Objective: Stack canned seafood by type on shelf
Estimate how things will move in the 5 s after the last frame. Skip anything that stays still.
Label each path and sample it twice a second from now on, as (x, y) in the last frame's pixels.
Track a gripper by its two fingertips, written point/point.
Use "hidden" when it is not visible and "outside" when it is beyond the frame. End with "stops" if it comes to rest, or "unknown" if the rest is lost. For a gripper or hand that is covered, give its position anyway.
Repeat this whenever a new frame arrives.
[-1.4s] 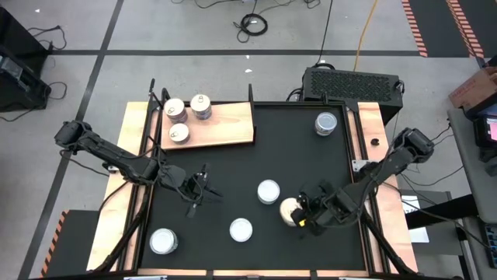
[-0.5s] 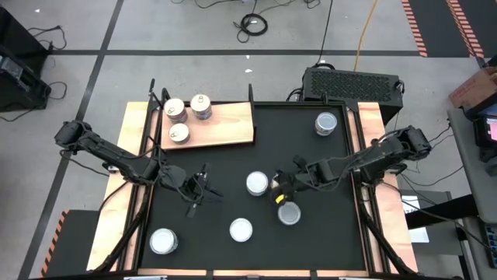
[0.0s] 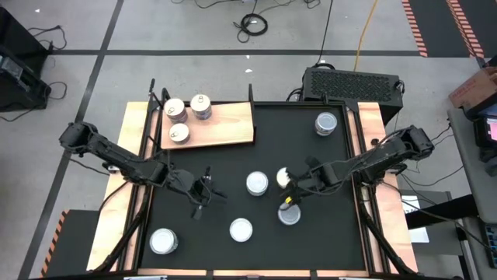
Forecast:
gold pull-tab can: (287, 178) (285, 177) (283, 177) (282, 176) (269, 167) (260, 164) (260, 164) (259, 165) (257, 165) (252, 166) (247, 167)
silver can: (257, 184) (257, 185) (258, 187) (258, 188) (260, 193) stops
left gripper: (225, 202)/(227, 197) (234, 194)/(236, 188) (243, 186)/(245, 180) (252, 178)/(255, 172) (250, 178)/(253, 171) (248, 175)/(252, 166) (242, 171)/(247, 162) (242, 169)/(248, 159) (241, 170)/(248, 158) (242, 171)/(250, 159) (242, 174)/(251, 162)
right gripper: (280, 195)/(286, 172) (281, 192)/(288, 171) (282, 190)/(290, 170) (283, 187)/(292, 169) (274, 177)/(278, 161) (272, 173)/(275, 161) (269, 172)/(272, 159) (266, 173)/(268, 159) (263, 173)/(266, 159) (262, 174)/(265, 160) (254, 178)/(258, 163)

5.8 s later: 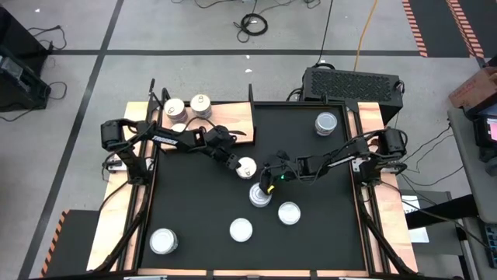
gold pull-tab can: (246, 168) (245, 169) (244, 169) (236, 162) (227, 152) (214, 137) (207, 130) stops
left gripper: (241, 174)/(250, 163) (239, 174)/(249, 163) (238, 174)/(247, 163) (230, 166)/(239, 155) (221, 156)/(229, 145) (210, 142)/(216, 130) (204, 135)/(208, 122) (202, 135)/(206, 123) (202, 137)/(206, 122) (200, 131)/(204, 115) (200, 132)/(203, 121)

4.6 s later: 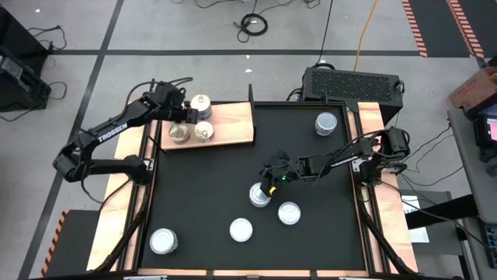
silver can: (325, 123) (325, 123) (325, 123) (325, 123) (325, 123) (325, 123) (325, 123) (325, 123) (315, 128) (303, 134) (301, 135)
pink-labelled pull-tab can: (324, 127) (324, 127) (324, 127) (324, 127) (324, 127) (324, 127) (324, 127) (324, 127) (315, 131) (302, 137) (301, 138)
left gripper: (200, 129)/(203, 114) (200, 133)/(203, 123) (213, 171)/(215, 162) (226, 197)/(227, 189) (235, 194)/(238, 188) (238, 189)/(241, 182) (240, 179)/(243, 171) (240, 179)/(242, 172) (240, 180)/(242, 174) (240, 180)/(242, 174) (236, 173)/(238, 166)
right gripper: (257, 177)/(261, 163) (257, 178)/(261, 164) (269, 186)/(269, 175) (286, 180)/(287, 168) (302, 146)/(304, 134) (312, 128)/(315, 115) (316, 131)/(321, 116) (318, 132)/(322, 117) (309, 136)/(311, 121) (298, 142)/(299, 126) (295, 144)/(296, 127)

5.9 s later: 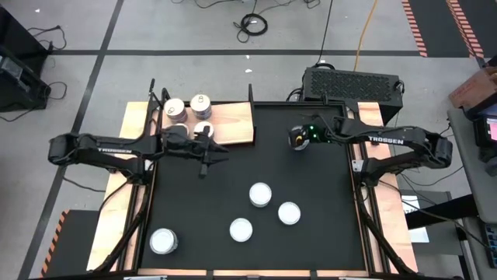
silver can: (299, 138) (299, 137) (299, 137) (299, 137) (299, 137) (299, 137) (299, 137) (296, 138) (294, 139) (291, 140) (289, 150)
left gripper: (228, 159)/(229, 151) (228, 160)/(229, 153) (228, 162)/(228, 155) (228, 164)/(228, 156) (228, 169)/(228, 162) stops
right gripper: (290, 147)/(290, 130) (289, 149)/(289, 132) (287, 151)/(288, 134) (285, 153)/(287, 136) (287, 154)/(289, 136) (290, 151)/(293, 134) (293, 149)/(294, 131) (290, 149)/(292, 131) (287, 149)/(290, 132) (285, 150)/(287, 133) (282, 158)/(288, 141)

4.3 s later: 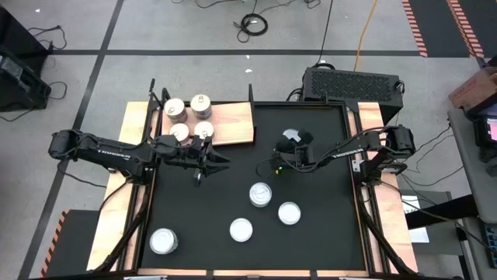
silver can: (292, 139) (290, 142) (287, 162) (293, 177) (296, 182) (297, 182) (300, 180) stops
left gripper: (230, 167)/(231, 160) (230, 167)/(231, 160) (230, 167)/(231, 160) (233, 170)/(235, 163) (243, 177)/(245, 170) (258, 174)/(260, 167) (272, 161)/(274, 154) (287, 148)/(289, 141) (285, 153)/(288, 146) (284, 158)/(287, 152) (264, 165)/(264, 158)
right gripper: (286, 149)/(288, 132) (283, 151)/(287, 134) (279, 169)/(290, 152) (283, 184)/(297, 168) (285, 187)/(300, 173) (287, 187)/(303, 173) (290, 186)/(306, 172) (293, 185)/(310, 171) (297, 167)/(306, 152) (302, 149)/(303, 132) (296, 150)/(296, 133)

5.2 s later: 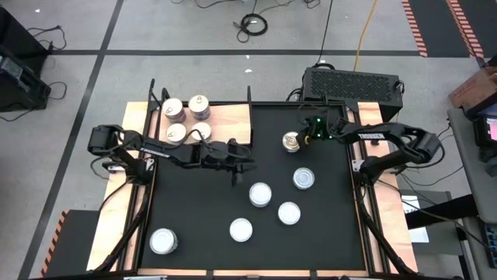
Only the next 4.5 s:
pink-labelled pull-tab can: (292, 142) (277, 152) (267, 160) (264, 163) (261, 165) (254, 170) (249, 173) (248, 174) stops
left gripper: (256, 167)/(256, 160) (249, 168)/(248, 161) (245, 169)/(244, 161) (245, 170)/(245, 163) (245, 171)/(246, 161) (245, 175)/(248, 163) (245, 178)/(249, 166) (243, 179)/(249, 167) stops
right gripper: (294, 151)/(294, 133) (280, 162)/(280, 144) (272, 169)/(273, 151) (274, 171)/(276, 155) (267, 173)/(269, 157) (259, 178)/(262, 161) (255, 180)/(258, 164) (255, 181)/(258, 164) stops

